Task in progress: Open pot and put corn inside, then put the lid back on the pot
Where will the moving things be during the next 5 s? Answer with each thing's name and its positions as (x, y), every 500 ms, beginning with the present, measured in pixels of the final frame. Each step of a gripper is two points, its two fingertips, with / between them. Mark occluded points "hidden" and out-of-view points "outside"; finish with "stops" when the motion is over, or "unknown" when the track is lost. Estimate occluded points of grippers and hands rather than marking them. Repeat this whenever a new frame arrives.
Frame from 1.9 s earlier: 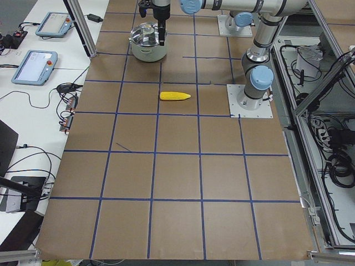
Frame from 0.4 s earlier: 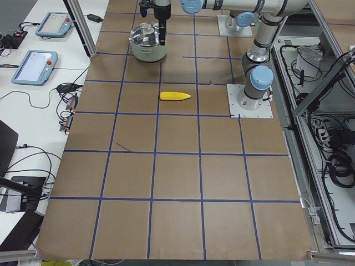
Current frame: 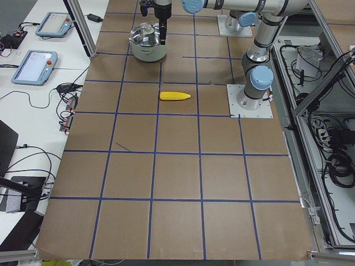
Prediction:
robot's left gripper: (163, 45)/(163, 34) (163, 46)/(163, 35) (163, 45)/(164, 34) (163, 45)/(164, 34) (164, 45)/(164, 34) (164, 45)/(164, 34) (164, 45)/(164, 34) (164, 45)/(164, 34) (164, 45)/(164, 34) (166, 55)/(167, 44) (168, 80)/(169, 69)
robot's right gripper: (155, 7)/outside (147, 23)/(147, 15) (148, 31)/(148, 23) (148, 32)/(148, 24) (146, 30)/(146, 23) (148, 32)/(148, 24) (148, 33)/(148, 26) (148, 33)/(148, 28) (146, 26)/(146, 21) (143, 4)/outside outside

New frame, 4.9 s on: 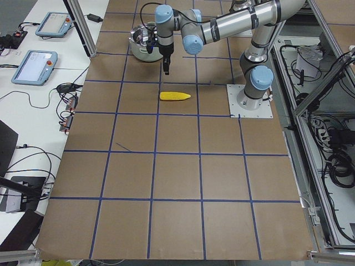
yellow corn cob: (175, 96) (175, 96) (175, 96) (174, 96) (168, 82) (158, 58) (148, 34) (148, 34) (148, 36) (148, 41) (148, 41)
robot's left gripper: (167, 75)/(169, 64) (168, 93)/(170, 82) (169, 100)/(170, 89) (169, 100)/(170, 92) (165, 94)/(166, 91) (151, 65)/(152, 62) (143, 35)/(143, 32) (143, 34)/(144, 31) (143, 38)/(144, 34) (140, 39)/(143, 30) (139, 40)/(142, 30)

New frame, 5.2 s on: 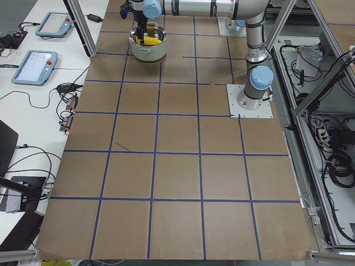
robot's left gripper: (143, 44)/(145, 33) (160, 44)/(161, 33) (162, 43)/(163, 32) (164, 41)/(165, 30) (166, 44)/(165, 33) stops
robot's right gripper: outside (141, 12)/(141, 7) (147, 24)/(147, 19) (148, 29)/(148, 24) (147, 30)/(147, 26) (147, 31)/(147, 27) (148, 33)/(148, 28) (147, 33)/(148, 29) (147, 34)/(147, 29) (145, 32)/(146, 24) (140, 11)/(141, 3)

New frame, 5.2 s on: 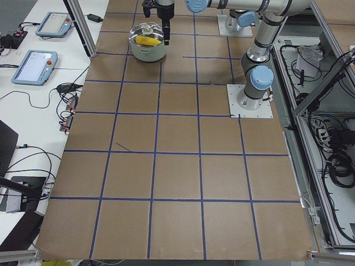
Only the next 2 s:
robot's right gripper: (142, 2)/outside outside outside stops

